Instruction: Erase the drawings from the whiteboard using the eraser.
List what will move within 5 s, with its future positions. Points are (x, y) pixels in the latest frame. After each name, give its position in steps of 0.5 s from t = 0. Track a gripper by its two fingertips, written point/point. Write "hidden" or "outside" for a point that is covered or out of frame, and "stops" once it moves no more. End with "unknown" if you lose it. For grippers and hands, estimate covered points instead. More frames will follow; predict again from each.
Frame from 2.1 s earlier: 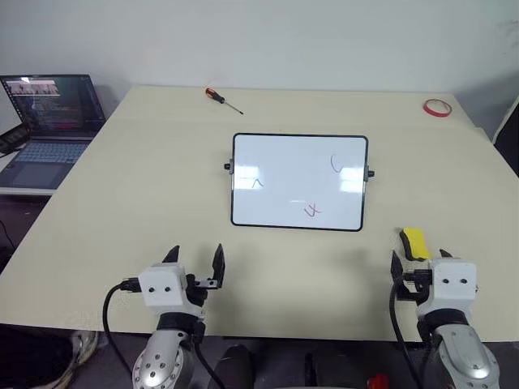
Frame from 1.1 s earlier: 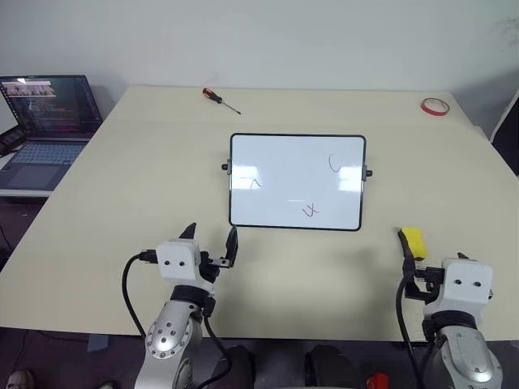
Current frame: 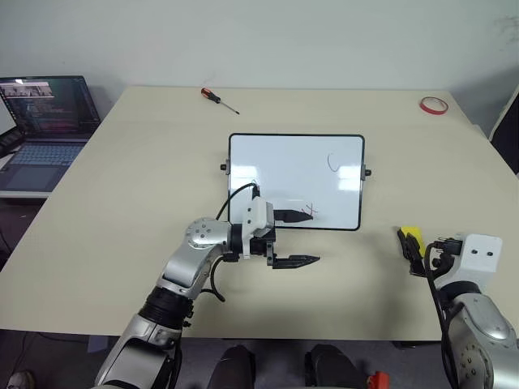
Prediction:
yellow and black eraser: (414, 244) (414, 244) (415, 243) (416, 241) (417, 239) (397, 210) (370, 177) (343, 143) (335, 158) (342, 179) (345, 178)
left gripper: (314, 217)/(320, 259) (324, 223)/(328, 263) (321, 222)/(326, 263) (319, 221)/(325, 261) (318, 219)/(324, 259) (305, 206)/(317, 242) (289, 190)/(307, 220) (272, 174)/(298, 199) (272, 172)/(297, 196) stops
right gripper: (408, 233)/(454, 237) (395, 235)/(438, 237) (396, 234)/(432, 235) (399, 232)/(428, 231) (402, 229)/(424, 228) (382, 202)/(404, 200) (355, 169)/(377, 168) (328, 137)/(349, 136) (321, 155)/(341, 152) (330, 178)/(349, 173) (332, 177)/(352, 172)

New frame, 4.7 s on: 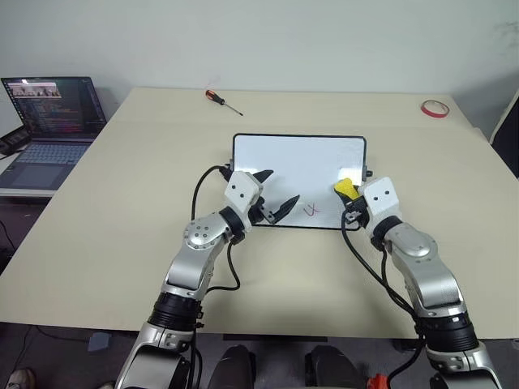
yellow and black eraser: (347, 190) (343, 169) (344, 180) (348, 197) (348, 206) (333, 213) (319, 221) (314, 225) (314, 221) (332, 214) (347, 222)
left gripper: (274, 170)/(300, 194) (273, 170)/(299, 194) (272, 170)/(299, 194) (268, 181)/(295, 205) (255, 202)/(283, 226) (251, 209)/(279, 232) (246, 215)/(275, 237) (245, 215)/(275, 236) (246, 212)/(276, 233) (248, 210)/(278, 231) (224, 207)/(255, 226)
right gripper: (335, 190)/(354, 185) (331, 169)/(350, 164) (332, 179)/(351, 175) (334, 194)/(355, 190) (333, 204)/(352, 198) (322, 214)/(336, 205) (311, 225)/(320, 213) (306, 229)/(315, 217) (306, 225)/(315, 212) (324, 218)/(334, 206) (334, 224)/(347, 213)

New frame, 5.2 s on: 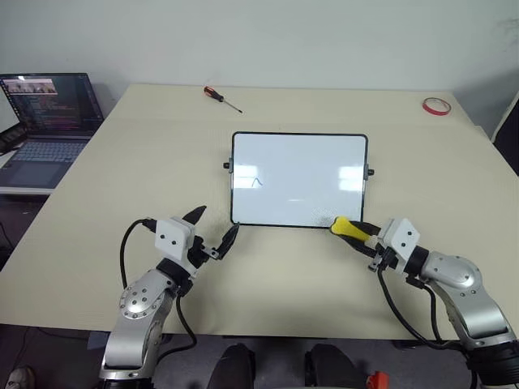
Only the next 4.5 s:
yellow and black eraser: (349, 230) (314, 200) (280, 171) (253, 180) (264, 173) (256, 181) (306, 182) (391, 206) (421, 240) (416, 239)
left gripper: (207, 206)/(239, 223) (205, 203)/(238, 218) (203, 202)/(237, 216) (202, 204)/(236, 219) (206, 199)/(240, 214) (208, 199)/(242, 216) (227, 192)/(259, 211) (300, 197)/(316, 234) (331, 218)/(335, 260) (327, 222)/(332, 263)
right gripper: (334, 233)/(349, 221) (300, 202)/(314, 191) (268, 174)/(281, 162) (247, 186)/(255, 172) (259, 178)/(267, 165) (251, 186)/(259, 173) (293, 183)/(308, 172) (375, 202)/(398, 198) (405, 233)/(428, 230) (400, 230)/(425, 228)

